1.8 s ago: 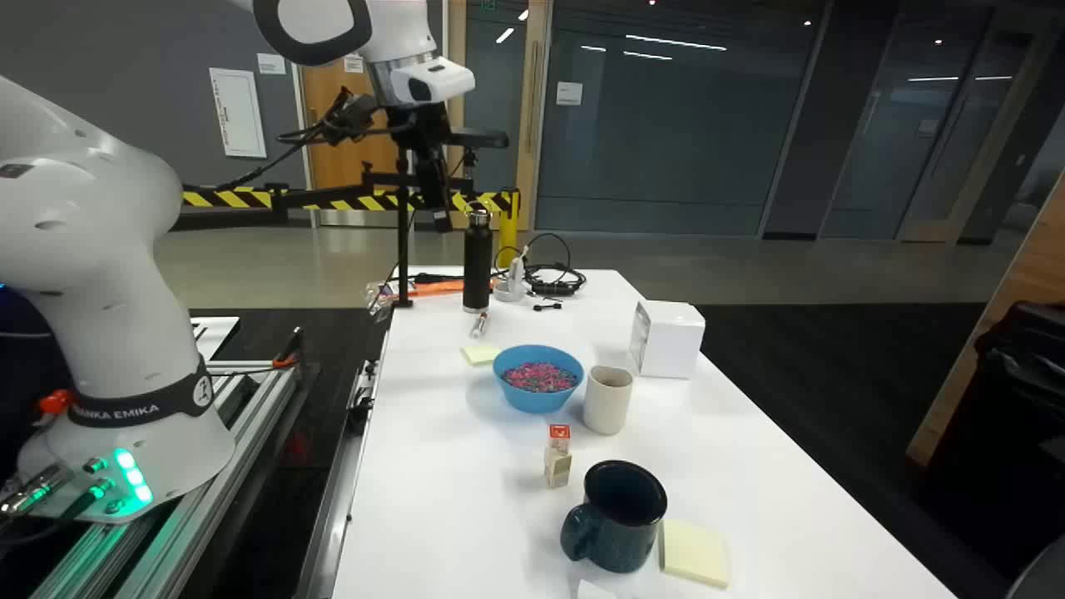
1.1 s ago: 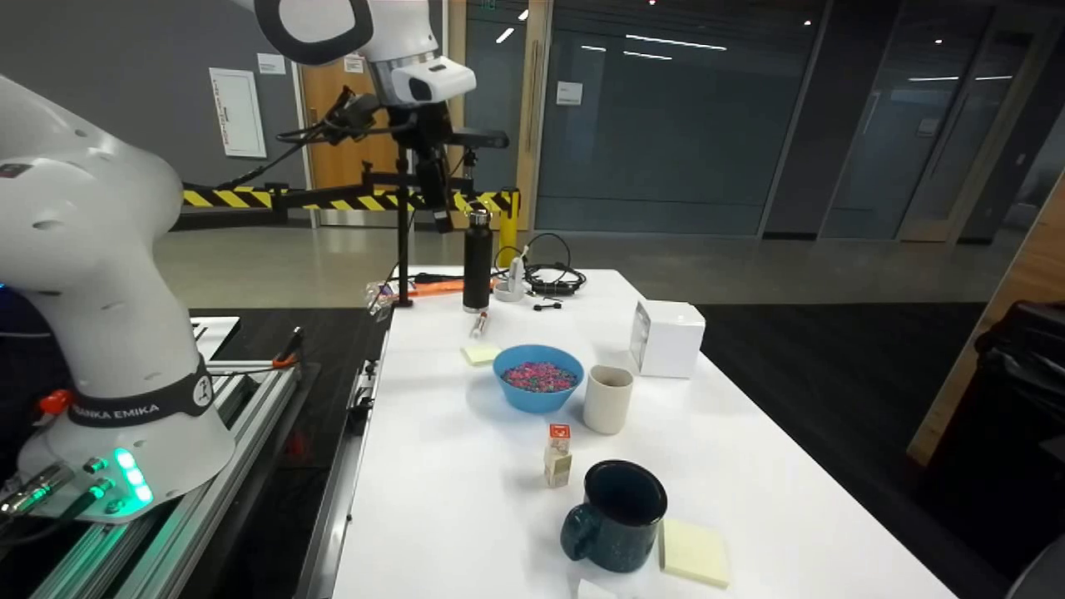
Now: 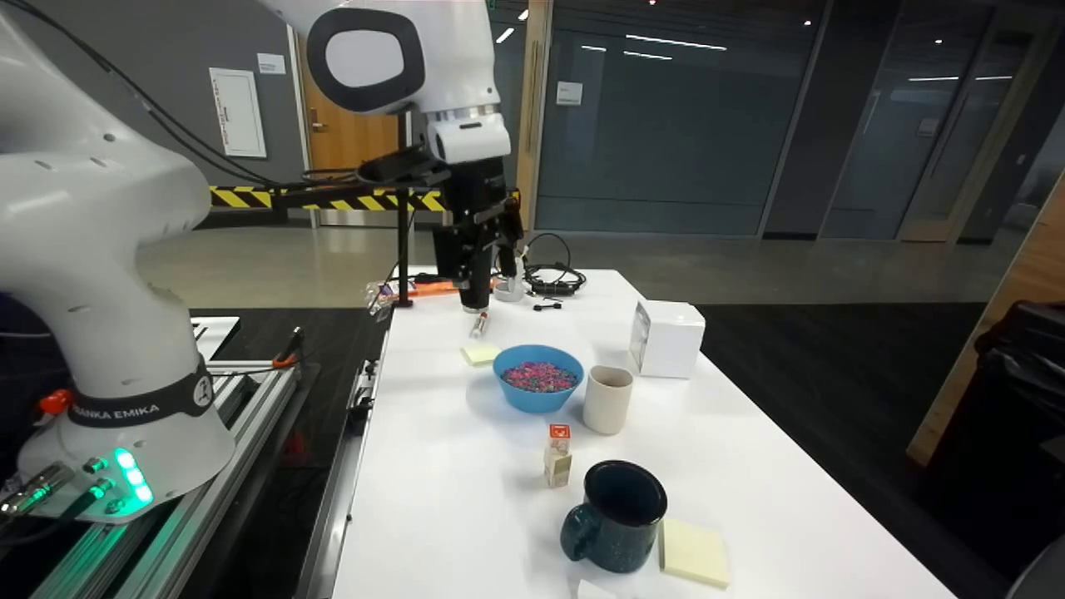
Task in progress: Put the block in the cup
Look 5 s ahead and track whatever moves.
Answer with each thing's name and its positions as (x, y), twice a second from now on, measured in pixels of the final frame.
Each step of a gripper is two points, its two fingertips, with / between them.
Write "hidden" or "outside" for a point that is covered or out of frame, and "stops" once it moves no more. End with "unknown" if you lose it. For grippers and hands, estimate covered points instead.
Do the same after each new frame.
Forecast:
gripper: (473, 305)/(510, 278) (468, 319)/(513, 294) (468, 356)/(526, 341) (495, 377)/(549, 362) (523, 380)/(573, 364) (528, 401)/(579, 384) (525, 414)/(577, 399) (521, 427)/(574, 413) (525, 437)/(578, 422) (539, 431)/(589, 415) (534, 436)/(582, 421)

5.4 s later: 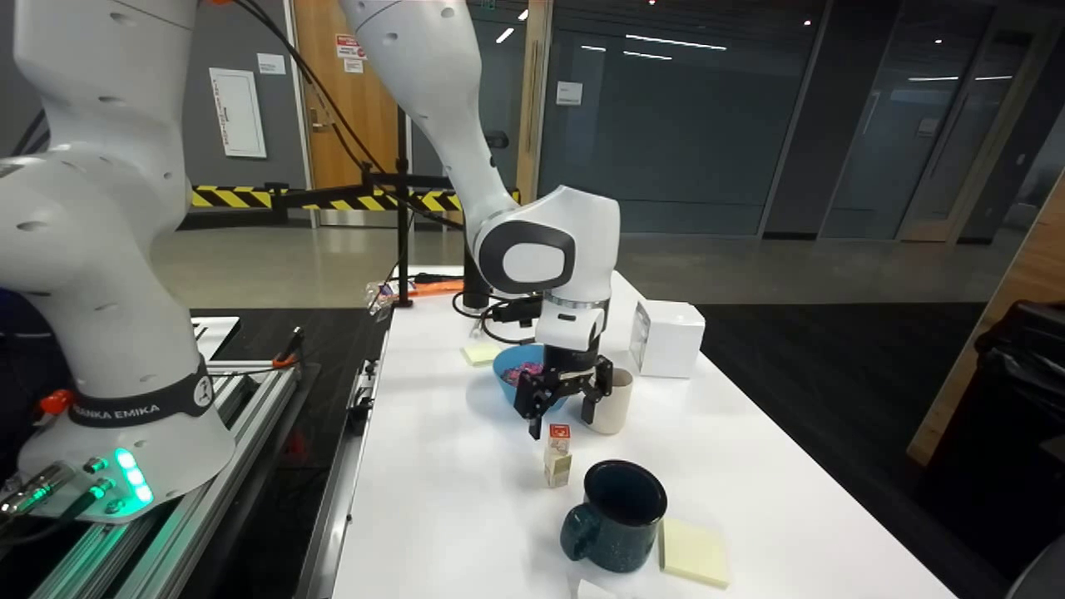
wooden block with red face: (559, 439) (559, 439) (559, 439) (561, 438) (562, 438) (574, 432) (587, 426) (593, 446) (601, 466) (617, 470) (634, 464)
gripper: (537, 437)/(585, 423) (538, 439)/(586, 425) (534, 446)/(582, 432) (542, 451)/(577, 440) (550, 451)/(571, 444) (568, 424)/(591, 416) (578, 423)/(608, 415) (575, 470)/(609, 463) (582, 483)/(615, 477) (601, 485)/(632, 478) (618, 479)/(648, 472)

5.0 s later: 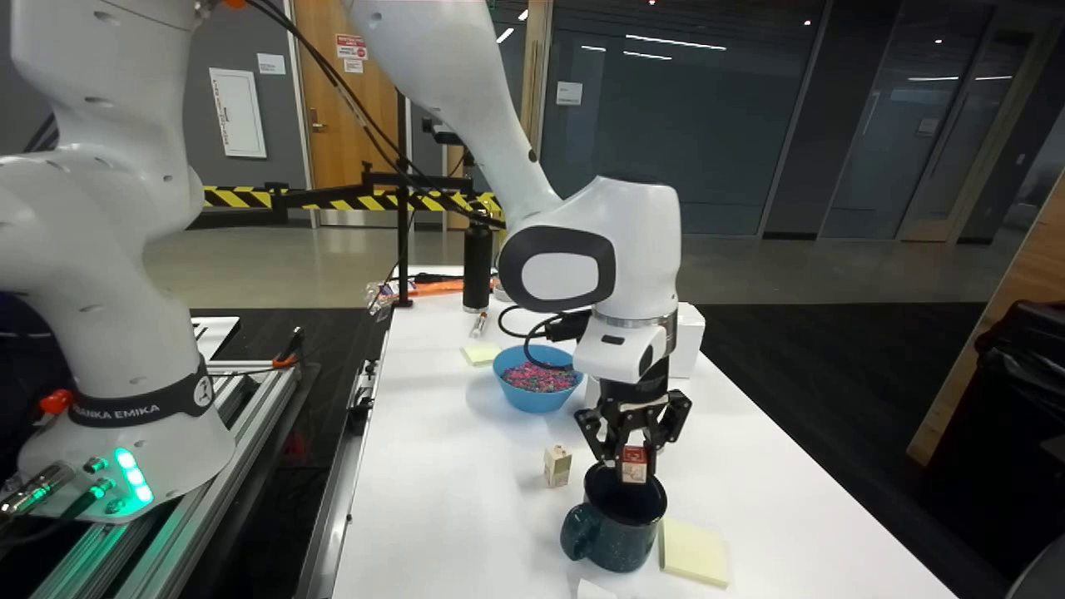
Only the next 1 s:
gripper: (618, 479)/(648, 472) (608, 476)/(666, 461) (584, 430)/(635, 409)

